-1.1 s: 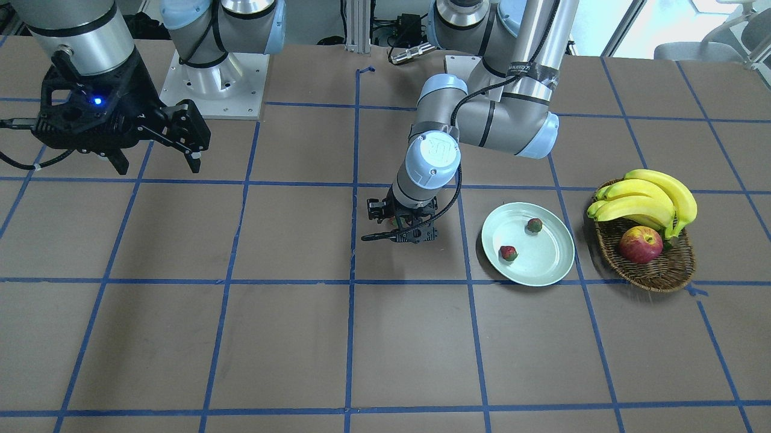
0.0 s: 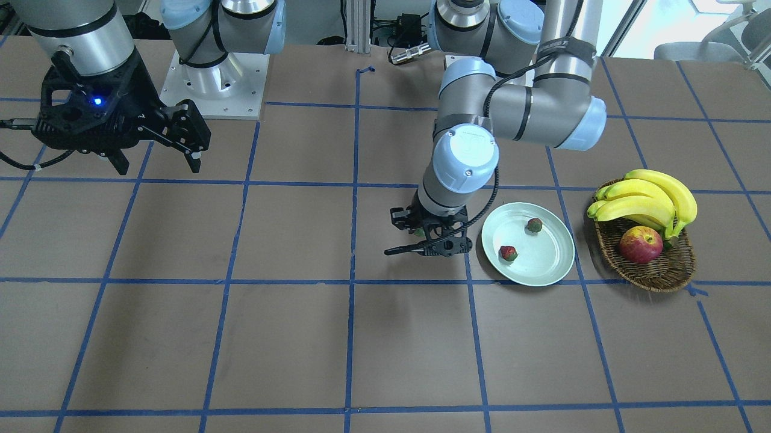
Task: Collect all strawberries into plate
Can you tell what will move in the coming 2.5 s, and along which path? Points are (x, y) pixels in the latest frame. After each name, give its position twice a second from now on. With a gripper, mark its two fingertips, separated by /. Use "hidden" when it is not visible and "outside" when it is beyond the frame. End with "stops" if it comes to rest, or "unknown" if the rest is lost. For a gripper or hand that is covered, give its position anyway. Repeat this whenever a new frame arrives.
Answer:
robot's left gripper: (461, 232)/(446, 234) (529, 239)/(513, 240) (544, 243)/(529, 245) (566, 248)/(528, 254) (584, 237)/(533, 243) (580, 180)/(521, 184)

